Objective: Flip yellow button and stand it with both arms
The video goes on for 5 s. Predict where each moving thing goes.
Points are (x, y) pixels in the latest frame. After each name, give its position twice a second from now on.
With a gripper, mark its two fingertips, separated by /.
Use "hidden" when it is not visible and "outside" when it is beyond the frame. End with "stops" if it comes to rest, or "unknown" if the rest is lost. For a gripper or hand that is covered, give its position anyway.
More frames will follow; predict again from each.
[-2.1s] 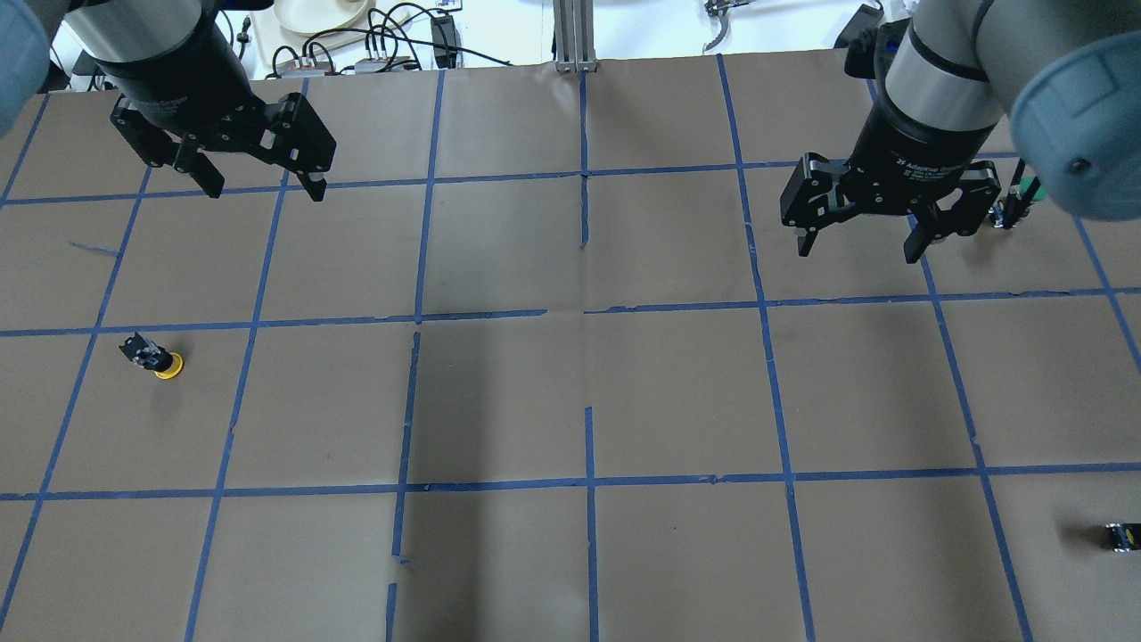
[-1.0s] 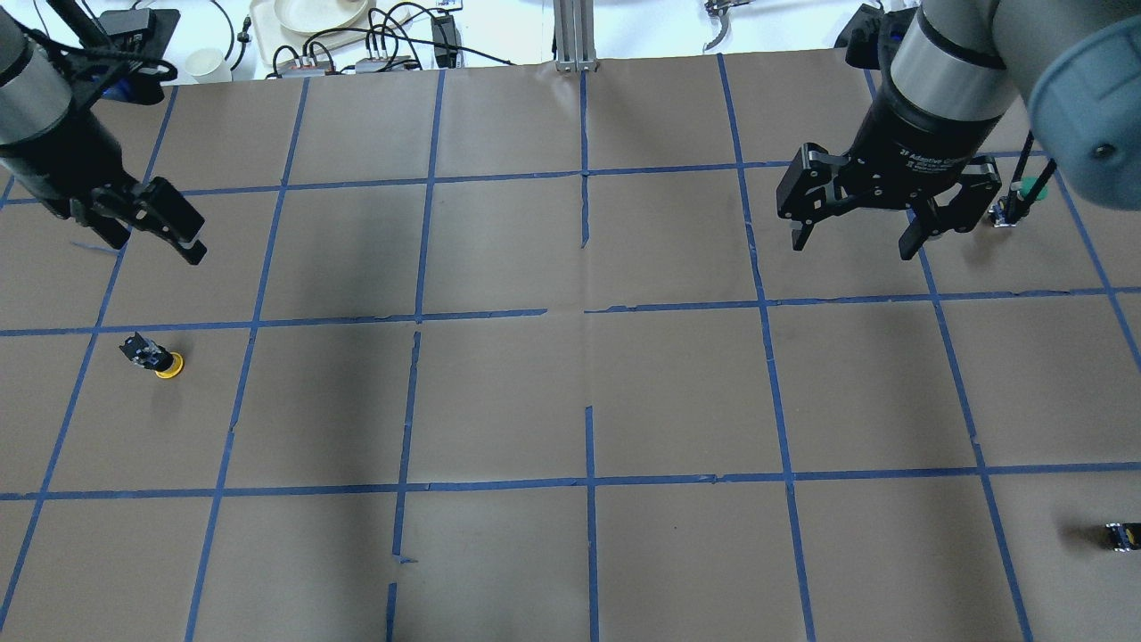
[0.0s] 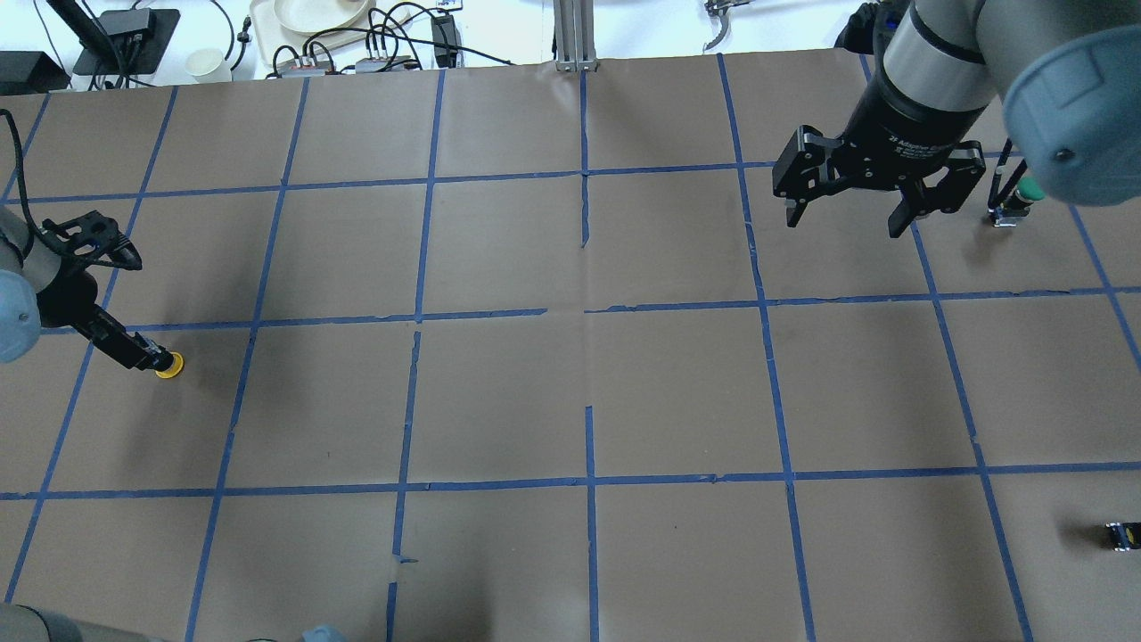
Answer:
yellow push button: (152, 357) (152, 357) (152, 357) (153, 356) (175, 350) (236, 338) (370, 306) (493, 247) (562, 200) (575, 181) (589, 161)
robot's left gripper: (104, 324)/(144, 361) (122, 344)/(159, 376) (117, 331)/(155, 364) (121, 333)/(155, 363) (133, 341)/(150, 356) (206, 325)/(222, 337) (349, 304)/(364, 304) (494, 263)/(507, 248) (551, 198)/(554, 168) (581, 182)/(581, 147) (584, 178)/(583, 142)
robot's right gripper: (793, 221)/(888, 231) (770, 210)/(863, 224) (777, 215)/(870, 230) (798, 222)/(893, 233) (809, 230)/(905, 239) (809, 233)/(904, 242) (805, 233)/(900, 243) (762, 200)/(843, 243) (723, 124)/(771, 208) (682, 58)/(708, 164) (647, 48)/(668, 162)

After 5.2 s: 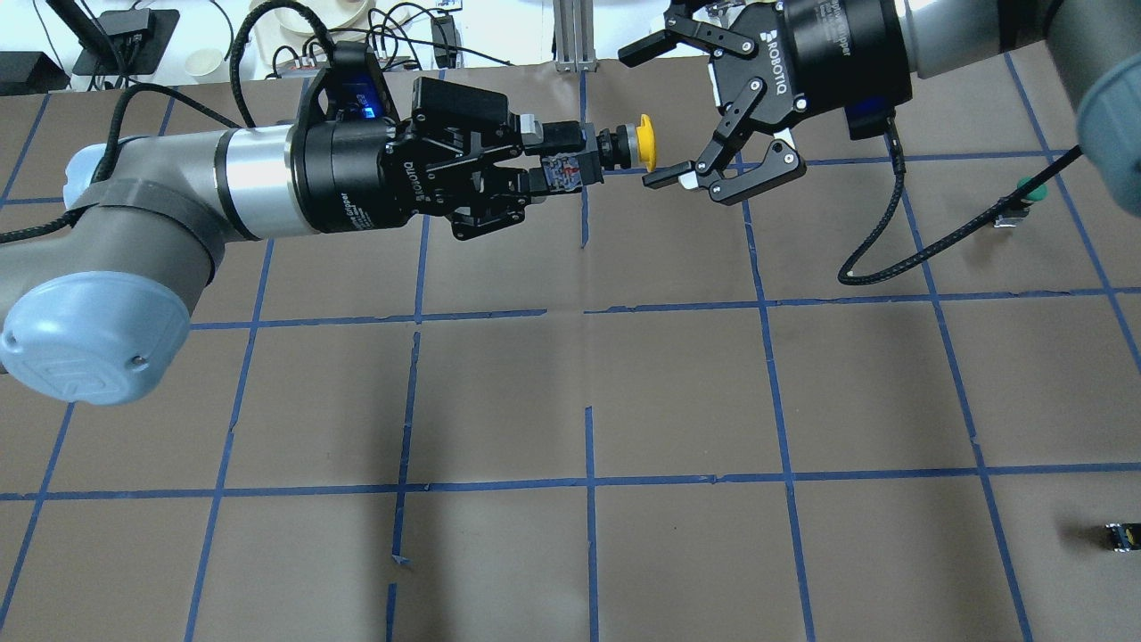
yellow push button: (594, 153) (594, 149) (594, 148) (594, 148) (598, 149) (660, 159) (723, 170) (785, 180) (874, 243) (964, 306) (1044, 327)
robot's left gripper: (584, 179)/(583, 142) (584, 174)/(583, 138) (584, 173)/(583, 135) (584, 172)/(583, 135) (584, 172)/(583, 135) (570, 192)/(567, 113) (484, 191)/(490, 114) (393, 198)/(439, 151) (273, 212)/(356, 212) (208, 185)/(304, 196) (219, 177)/(312, 181)
robot's right gripper: (622, 67)/(644, 180) (622, 86)/(647, 196) (623, 85)/(647, 198) (618, 102)/(637, 198) (614, 132)/(624, 182) (619, 127)/(629, 177) (693, 93)/(701, 143) (789, 150)/(810, 190) (882, 256)/(916, 268) (962, 297)/(988, 287) (1040, 322)/(1057, 299)

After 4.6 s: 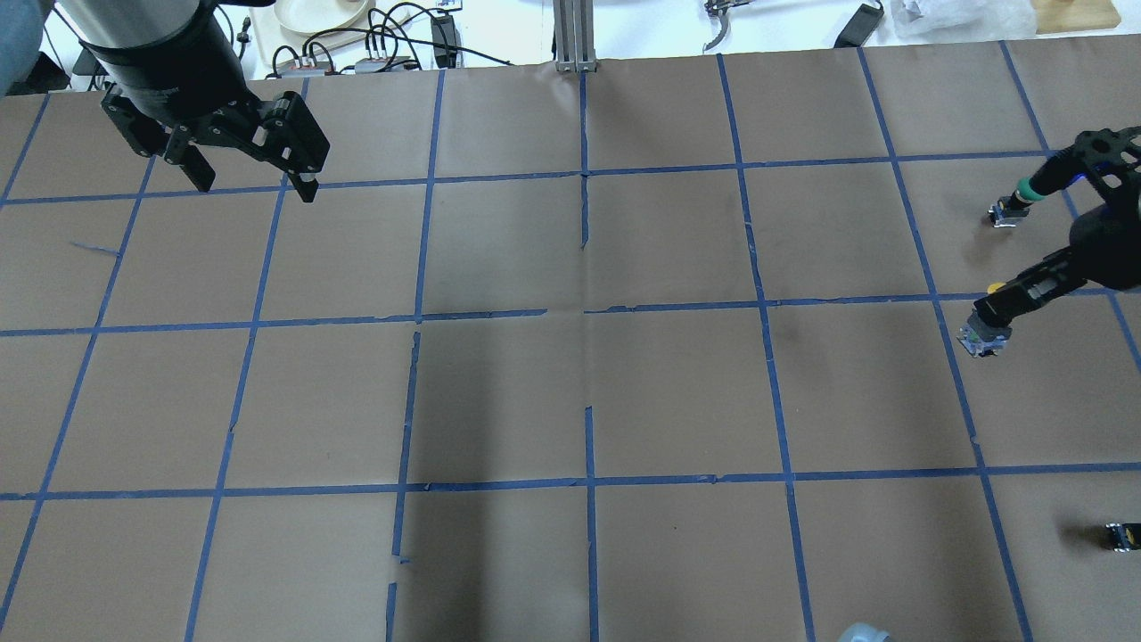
yellow push button: (988, 323) (1052, 327) (1055, 319) (1055, 324) (1064, 335) (1072, 342) stops
robot's left gripper: (212, 187)/(307, 196) (218, 176)/(311, 177) (209, 185)/(302, 180) stops
robot's right gripper: (983, 308)/(1006, 294) (1050, 321)/(1064, 297) (1053, 318)/(1062, 292) (1055, 325)/(1062, 299) (1058, 334)/(1065, 308) (1074, 344)/(1083, 316) (1088, 352)/(1117, 302) (1104, 317)/outside (1048, 254)/(1135, 254) (901, 236)/(1001, 257) (844, 256)/(948, 277)

